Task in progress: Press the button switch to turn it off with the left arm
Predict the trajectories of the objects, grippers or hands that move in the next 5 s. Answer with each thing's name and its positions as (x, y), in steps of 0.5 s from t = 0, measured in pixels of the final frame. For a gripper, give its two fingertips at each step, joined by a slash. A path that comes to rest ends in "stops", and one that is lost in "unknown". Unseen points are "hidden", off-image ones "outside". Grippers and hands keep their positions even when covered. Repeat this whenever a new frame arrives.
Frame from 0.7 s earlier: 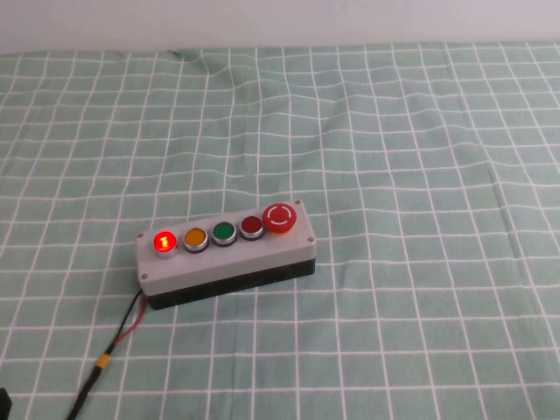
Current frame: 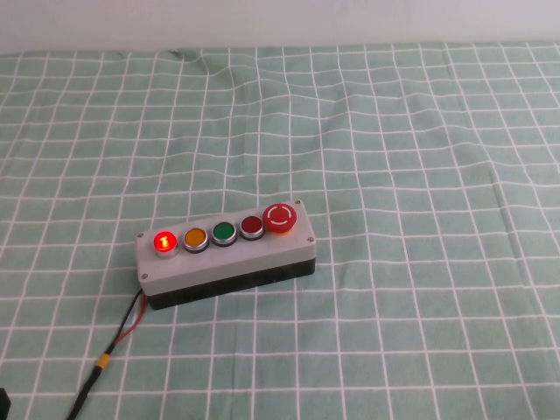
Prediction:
robot's left gripper: (1, 403)/(1, 403) outside outside outside outside outside outside (73, 169)/(73, 169) (153, 224)/(153, 224) (171, 237)/(171, 237) (140, 100)/(140, 100)

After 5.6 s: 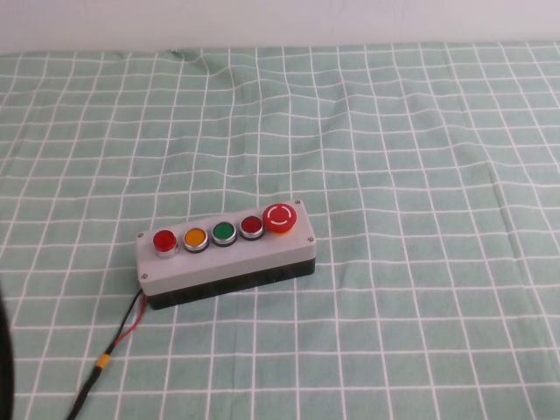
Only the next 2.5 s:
robot's left gripper: outside outside outside outside outside (25, 406)/(25, 406)

